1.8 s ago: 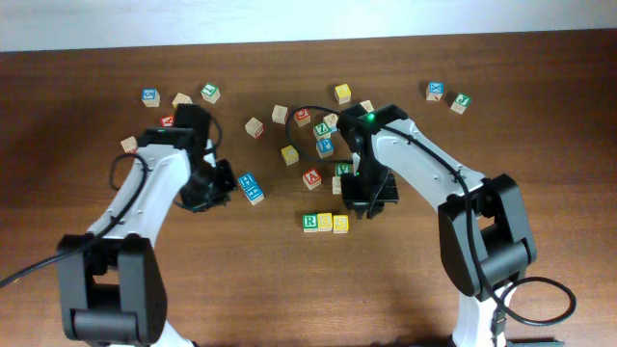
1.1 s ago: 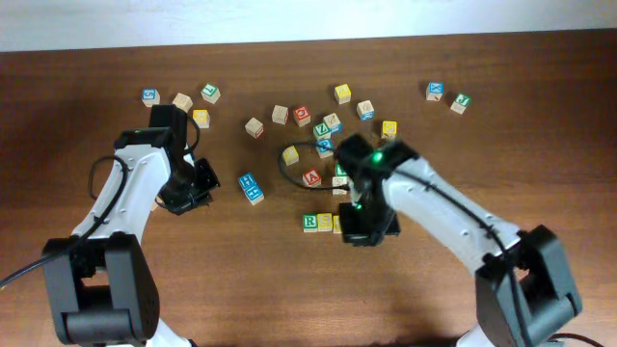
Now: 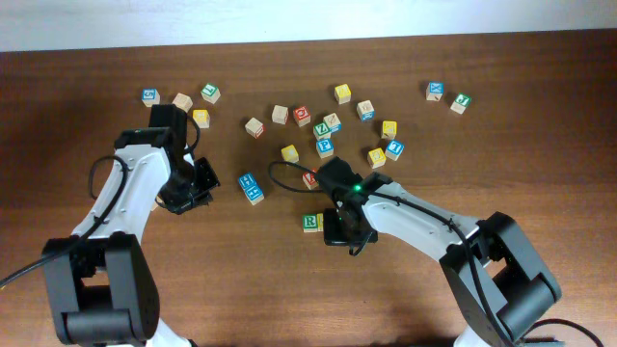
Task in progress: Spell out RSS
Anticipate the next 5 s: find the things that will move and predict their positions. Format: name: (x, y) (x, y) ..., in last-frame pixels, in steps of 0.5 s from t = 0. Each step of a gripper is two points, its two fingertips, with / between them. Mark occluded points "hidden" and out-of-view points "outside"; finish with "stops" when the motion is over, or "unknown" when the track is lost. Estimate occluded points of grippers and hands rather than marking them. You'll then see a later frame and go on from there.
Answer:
robot's left gripper: (206, 200)/(206, 200) (206, 201)/(206, 201) (244, 220)/(244, 220) (282, 220)/(282, 220) (290, 225)/(290, 225) (299, 224)/(299, 224) (292, 226)/(292, 226) (293, 223)/(293, 223) (271, 224)/(271, 224) (260, 204)/(260, 204) (289, 226)/(289, 226)
robot's right gripper: (340, 240)/(340, 240) (339, 237)/(339, 237) (376, 221)/(377, 221) (361, 212)/(361, 212) (352, 221)/(353, 221) (349, 223)/(349, 223) (345, 224)/(346, 224) (344, 222)/(345, 222) (365, 220)/(369, 221) (370, 211)/(375, 212) (347, 218)/(351, 219)

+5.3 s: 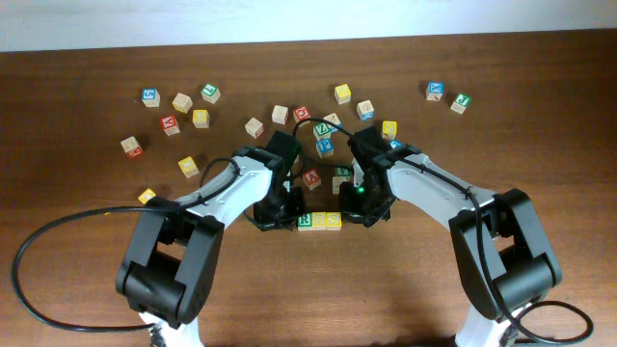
robot's left gripper: (293, 226)/(293, 226) (293, 227)/(293, 227) (286, 228)/(286, 228) (200, 177)/(246, 156) (171, 174)/(218, 148) (170, 174)/(218, 148) (171, 174)/(218, 148) (171, 174)/(218, 148) (171, 174)/(218, 148) (170, 187)/(217, 161) (154, 214)/(207, 213)
robot's right gripper: (343, 219)/(347, 220) (342, 218)/(346, 219) (344, 221)/(351, 223) (400, 197)/(452, 205) (456, 251)/(514, 255) (434, 209)/(485, 204) (431, 206)/(480, 201) (428, 210)/(476, 206) (432, 210)/(482, 206) stops

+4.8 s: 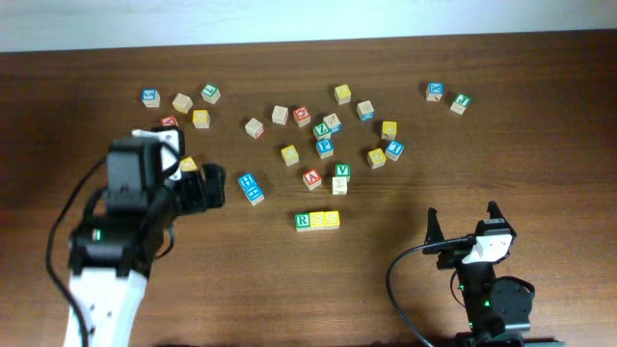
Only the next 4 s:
robot's left gripper: (166, 179)/(218, 171) (160, 238)/(212, 242) (154, 219)/(208, 219) (143, 224)/(196, 217) stops

